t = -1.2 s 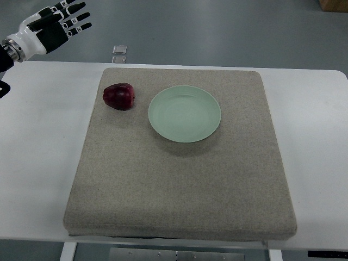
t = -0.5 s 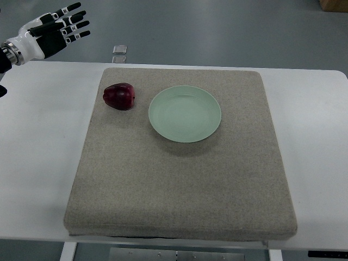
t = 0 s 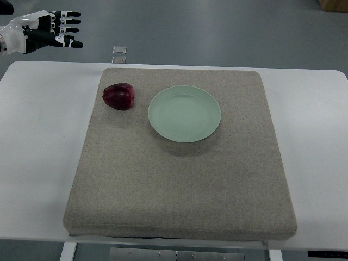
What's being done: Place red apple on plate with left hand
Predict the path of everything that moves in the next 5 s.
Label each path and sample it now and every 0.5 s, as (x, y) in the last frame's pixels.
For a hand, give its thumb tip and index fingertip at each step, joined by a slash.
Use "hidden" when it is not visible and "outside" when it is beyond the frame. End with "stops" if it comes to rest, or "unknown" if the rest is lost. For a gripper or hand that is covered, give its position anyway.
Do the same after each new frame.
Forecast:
dark red apple: (119, 96) (119, 96) (119, 96) (118, 96) (115, 88) (116, 50) (154, 54) (172, 78) (181, 103) (182, 105) (181, 105)
black and white robot hand: (83, 45)/(80, 14) (100, 81)/(109, 42) (118, 109)/(132, 71) (121, 112)/(135, 78) (122, 104)/(133, 80) (125, 68)/(135, 41) (161, 74)/(175, 46) (177, 97)/(192, 70) (185, 120)/(200, 95) (184, 123)/(200, 94) (167, 88)/(175, 60)

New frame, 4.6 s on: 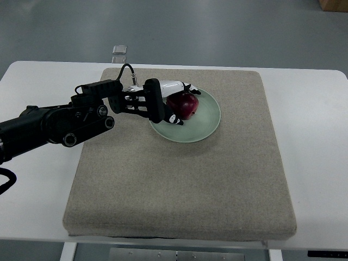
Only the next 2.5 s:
black and white robot hand: (183, 123)/(201, 94) (164, 81)/(170, 53) (144, 38)/(139, 12) (116, 25)/(112, 7) (112, 32)/(108, 24) (117, 40)/(114, 32)

